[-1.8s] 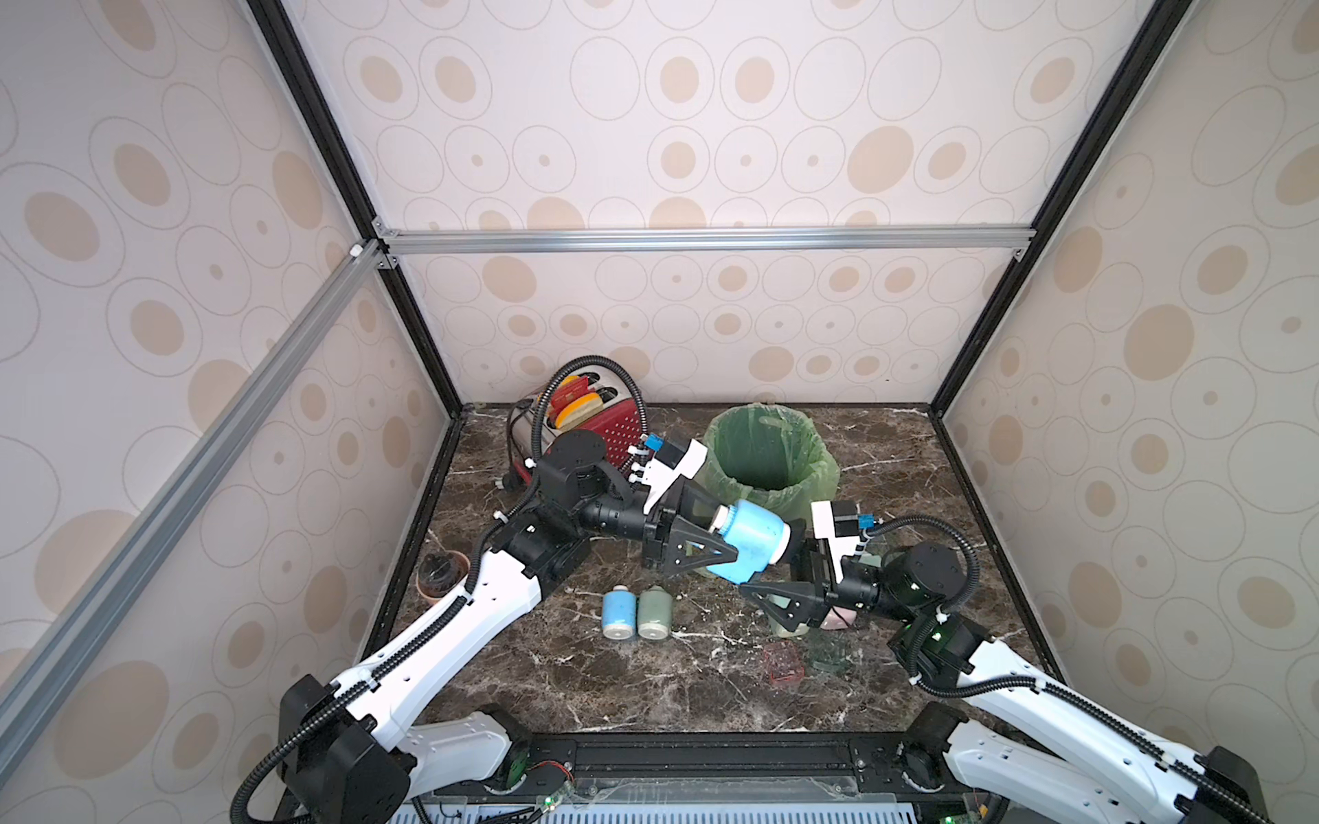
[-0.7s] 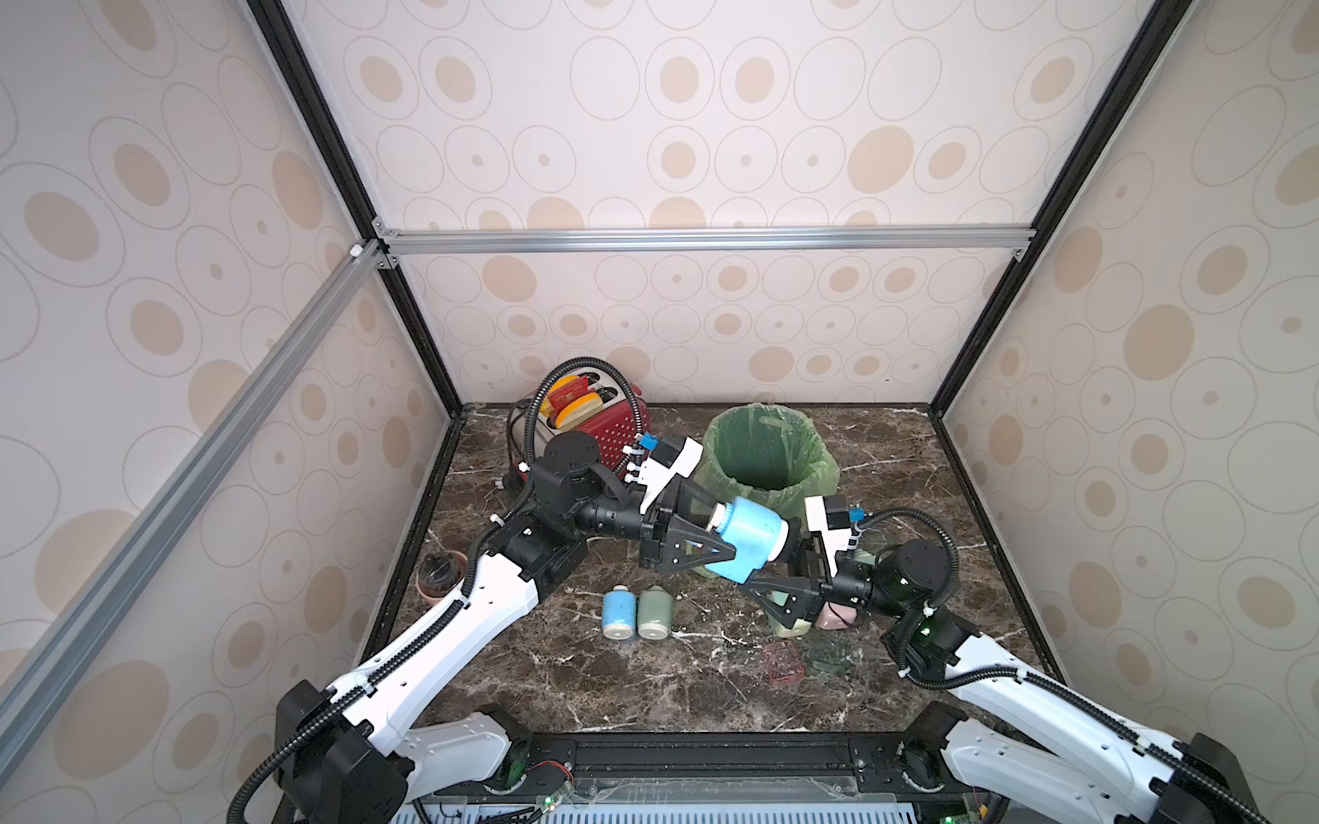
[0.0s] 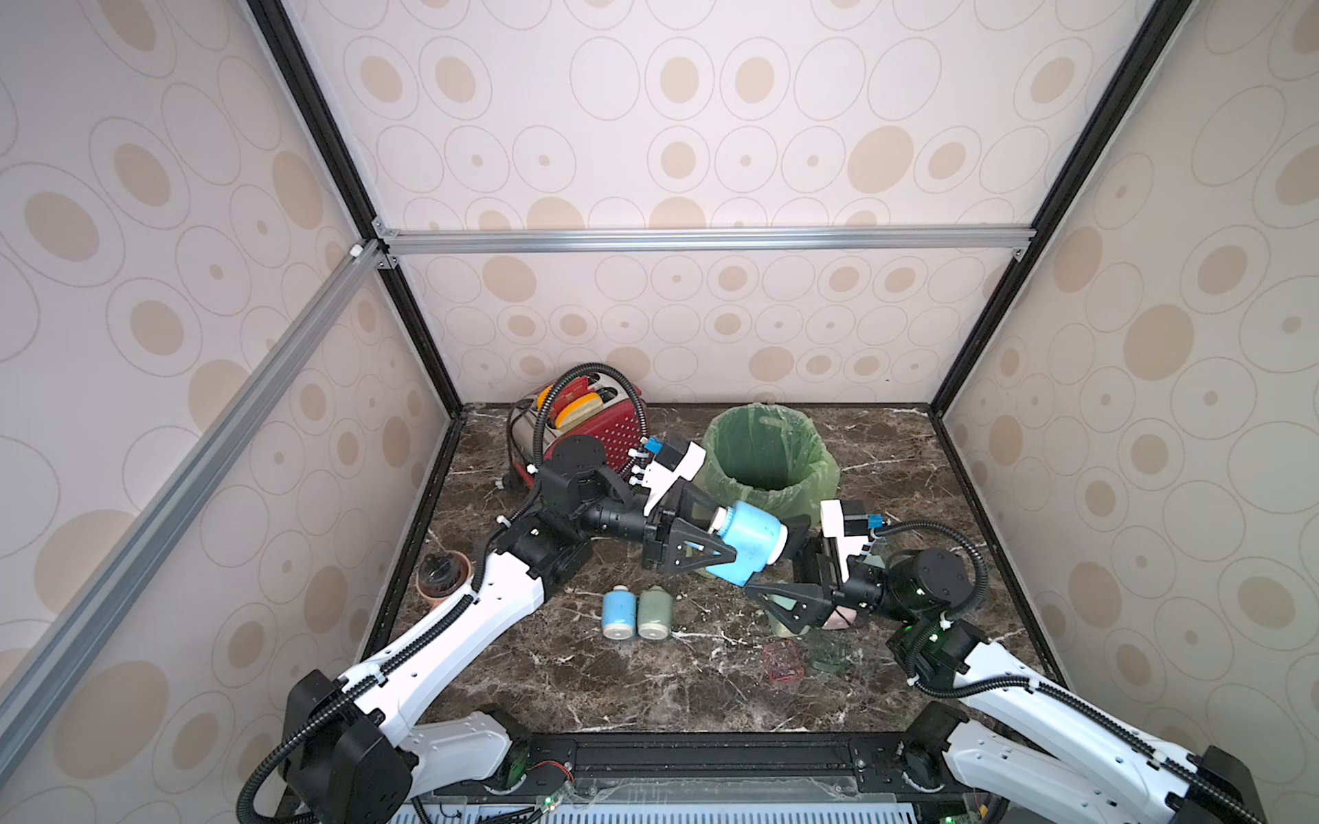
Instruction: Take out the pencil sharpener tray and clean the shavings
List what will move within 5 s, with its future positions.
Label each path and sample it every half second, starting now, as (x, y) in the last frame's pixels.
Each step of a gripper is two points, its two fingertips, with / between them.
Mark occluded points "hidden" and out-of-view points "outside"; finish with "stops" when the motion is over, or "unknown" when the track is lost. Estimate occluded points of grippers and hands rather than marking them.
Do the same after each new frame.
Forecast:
blue pencil sharpener: (746, 542) (751, 546) (748, 543) (739, 524) (687, 480) (648, 450) stops
transparent blue shavings tray: hidden hidden (775, 570) (781, 552) (784, 484) (792, 431) (789, 429) (778, 432) (772, 442) stops
left gripper: (738, 554)/(736, 517) (742, 560)/(741, 522) (740, 557)/(738, 520) (733, 539)/(730, 504) (693, 491)/(679, 468) (664, 457)/(640, 443) stops
right gripper: (744, 589)/(769, 550) (752, 589)/(770, 554) (767, 584)/(782, 551) (776, 566)/(790, 536) (786, 497)/(799, 475) (799, 445)/(809, 425) (795, 425)/(794, 439) (785, 416)/(780, 449) (780, 427)/(774, 461) stops

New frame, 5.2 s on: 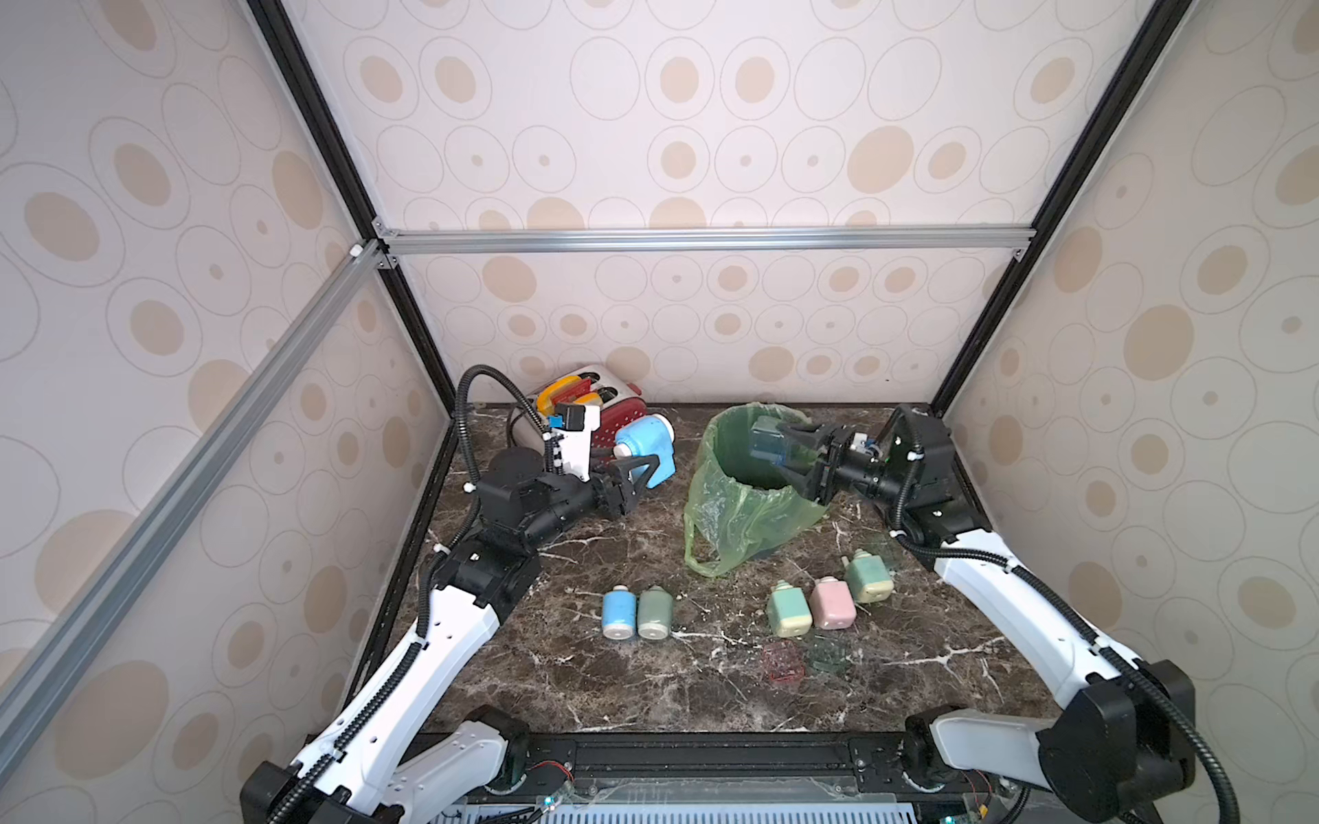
blue pencil sharpener: (645, 451) (644, 451) (641, 449) (642, 450) (644, 451) (645, 451) (682, 473) (723, 512) (750, 580) (746, 591) (746, 591)
transparent blue shavings tray: (771, 441) (766, 439) (734, 548) (730, 638) (734, 660) (736, 674) stops
left gripper: (659, 459)/(637, 445) (659, 459)/(636, 445) (655, 457)/(633, 443) (657, 458)/(634, 443) (658, 459)/(636, 444) (659, 459)/(637, 445) (689, 484)/(672, 463) (721, 526)/(713, 496) (740, 594)/(742, 553) (738, 606)/(740, 564) (738, 606)/(740, 564)
right gripper: (781, 426)/(775, 461) (774, 426)/(775, 454) (728, 548)/(748, 537) (719, 646)/(744, 633) (723, 672)/(748, 655) (725, 691)/(752, 665) (742, 659)/(771, 629) (757, 627)/(787, 590) (757, 620)/(786, 562) (742, 594)/(766, 557) (740, 599)/(761, 571)

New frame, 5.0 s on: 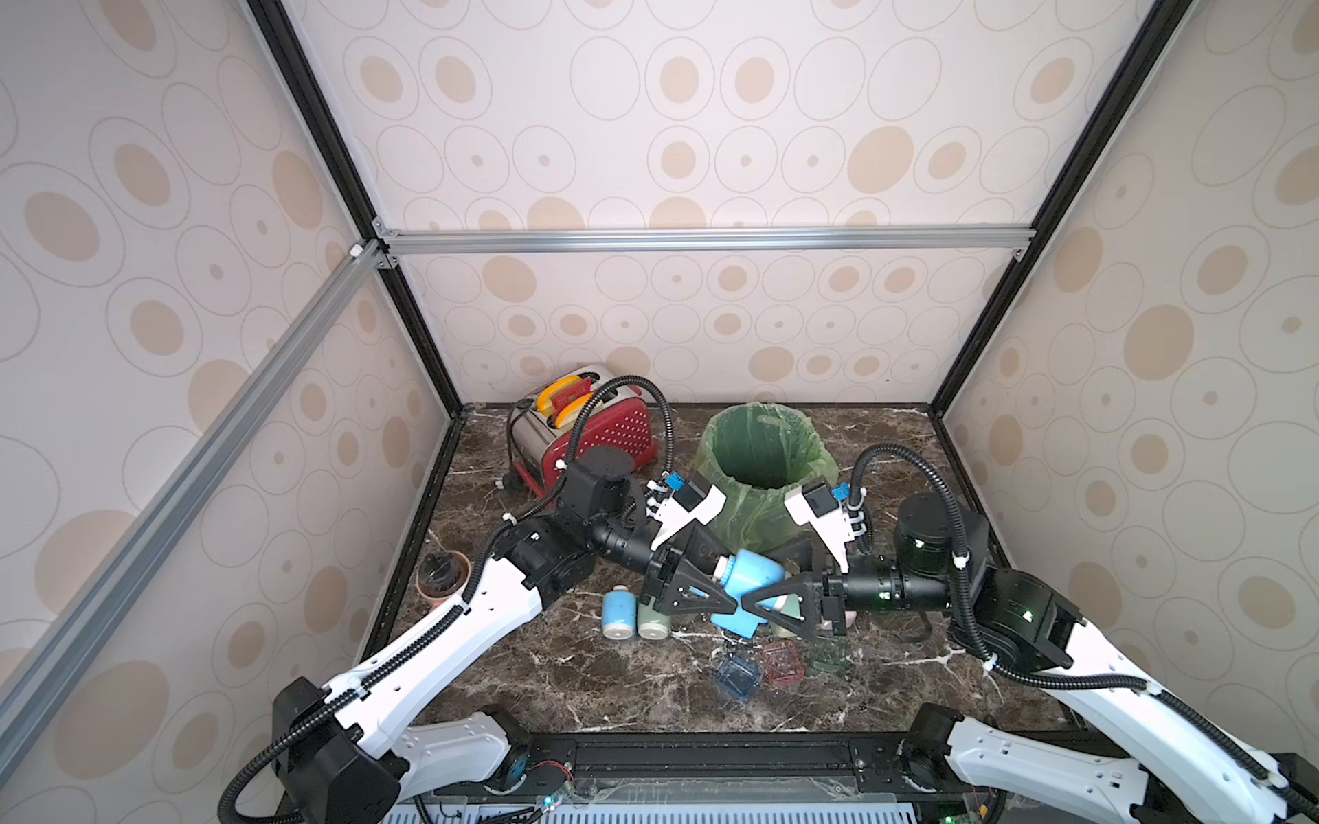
blue pencil sharpener: (746, 591) (750, 591) (730, 626) (740, 614) (744, 620) (746, 624) (746, 624) (746, 624) (746, 624) (746, 624) hidden
left gripper: (738, 606)/(740, 564) (742, 599)/(746, 550) (651, 474)/(629, 455) (618, 455)/(589, 447) (622, 454)/(592, 447) (621, 453)/(591, 447) (613, 454)/(584, 448) (604, 457)/(577, 451) (604, 457)/(577, 451) (607, 457)/(580, 451) (624, 456)/(595, 449)
right gripper: (740, 599)/(761, 571) (744, 597)/(763, 571) (713, 632)/(744, 614) (723, 628)/(756, 614) (723, 632)/(763, 618) (711, 629)/(751, 614) (675, 621)/(711, 606) (635, 624)/(672, 606) (643, 628)/(672, 610) (644, 627)/(673, 610) (666, 627)/(693, 609)

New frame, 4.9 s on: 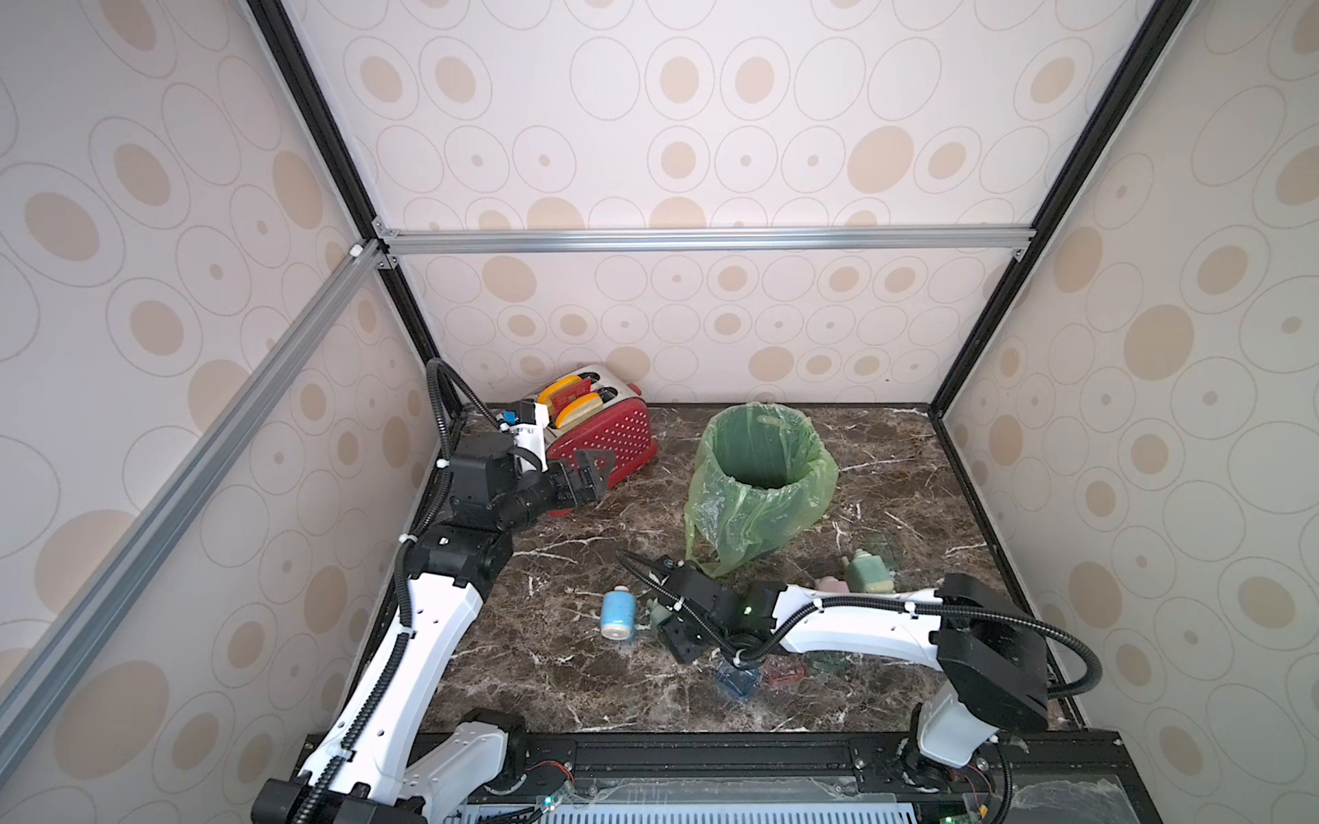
gray-green pencil sharpener: (666, 618) (711, 599) (744, 598) (750, 597) (748, 596) (750, 593) (748, 568) (745, 542) (744, 534) (742, 535) (744, 545)
left gripper: (616, 455)/(587, 449) (655, 457)/(624, 449) (739, 546)/(723, 513) (750, 587)/(748, 550) (748, 597)/(747, 561) (750, 597)/(746, 562) (747, 572)/(741, 538) (743, 546)/(736, 514) (742, 540)/(733, 507) (740, 540)/(732, 509) (740, 549)/(732, 518)
right gripper: (655, 630)/(682, 614) (709, 612)/(734, 591) (756, 612)/(763, 580) (764, 612)/(768, 579) (763, 608)/(771, 572) (758, 612)/(775, 560) (752, 598)/(775, 552) (746, 584)/(775, 543) (746, 574)/(769, 541) (744, 569)/(762, 543) (753, 576)/(768, 551)

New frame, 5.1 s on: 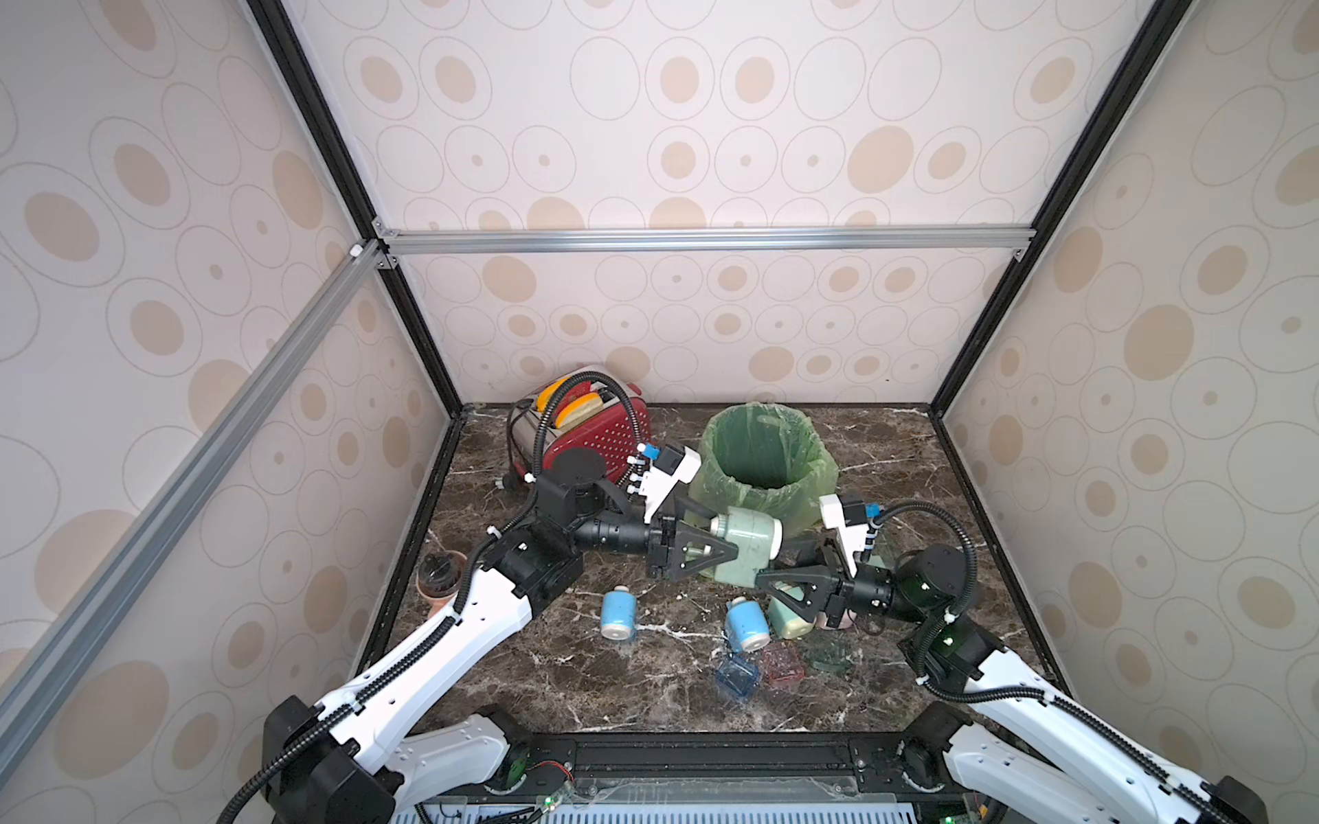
gray-green pencil sharpener: (744, 546) (709, 501) (640, 476) (629, 481) stops
transparent gray shavings tray: (750, 571) (767, 554) (769, 494) (767, 446) (772, 422) (774, 425) (778, 423) (783, 418) (775, 433) (769, 445) (746, 466)
left gripper: (740, 550)/(732, 519) (711, 505)/(697, 482) (651, 480)/(625, 469) (641, 486)/(615, 475) stops
right gripper: (754, 577)/(769, 552) (769, 566)/(781, 544) (775, 501)/(791, 488) (775, 441)/(780, 467) (785, 406)/(779, 443) (787, 410)/(779, 446) (791, 409)/(782, 444) (795, 404)/(785, 441) (787, 420)/(777, 455) (781, 433)/(773, 466) (750, 473)/(767, 454)

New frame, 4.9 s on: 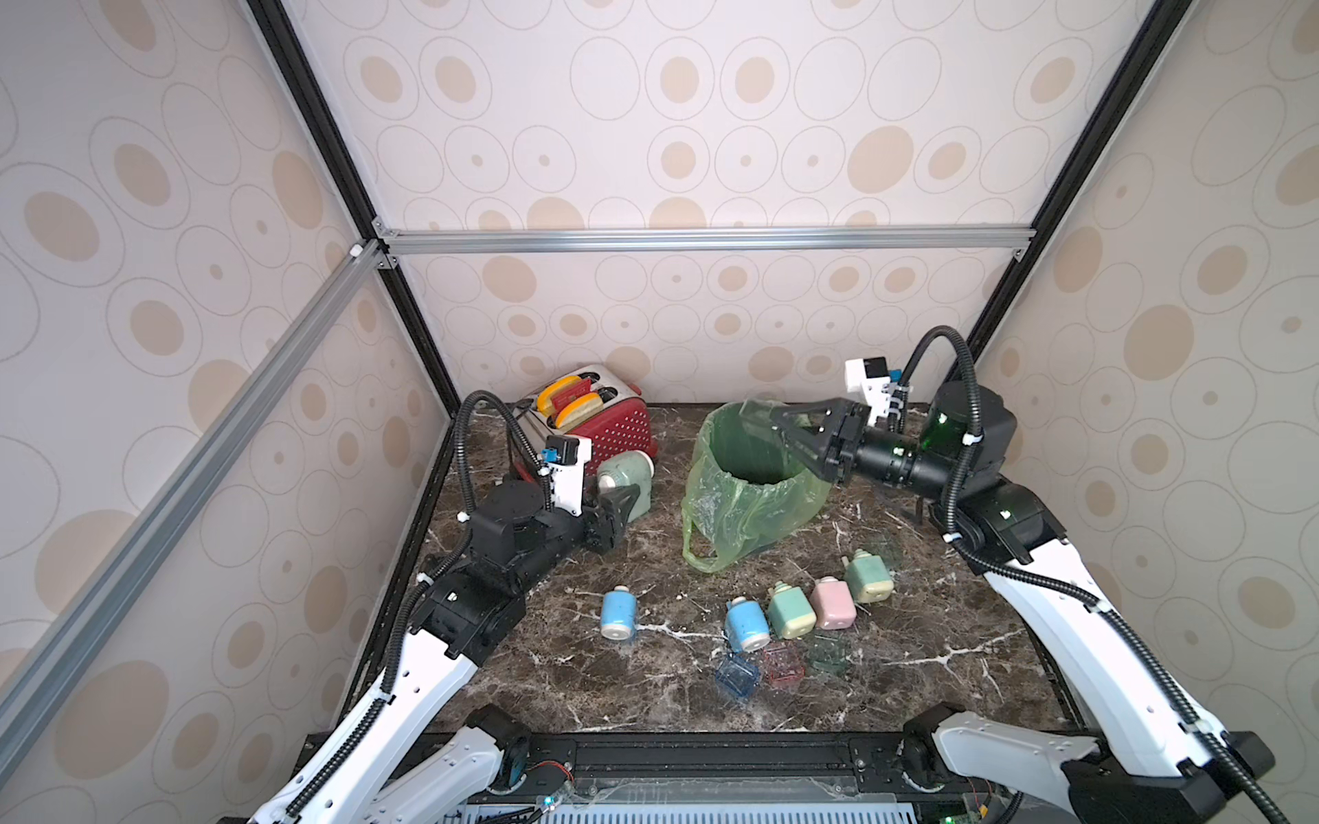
gray-green pencil sharpener: (624, 484) (622, 484) (622, 484) (627, 485) (631, 486) (636, 488) (683, 510) (740, 573) (740, 593) (736, 604) (694, 634)
transparent gray shavings tray: (763, 420) (682, 651) (697, 692) (716, 697) (723, 701) (709, 702) stops
left gripper: (639, 488)/(612, 478) (637, 486)/(610, 476) (637, 486)/(610, 476) (642, 487)/(615, 477) (645, 488)/(618, 478) (650, 490)/(624, 479) (689, 512)/(670, 494) (731, 580)/(728, 544) (730, 603)/(732, 565) (722, 596)/(722, 559) (645, 506)/(629, 484)
right gripper: (771, 426)/(785, 408) (668, 657)/(695, 641) (682, 696)/(711, 682) (703, 704)/(731, 688) (710, 709)/(738, 694) (694, 703)/(733, 686) (724, 649)/(756, 622) (754, 627)/(779, 571) (740, 631)/(766, 572) (726, 624)/(749, 588) (683, 655)/(709, 626)

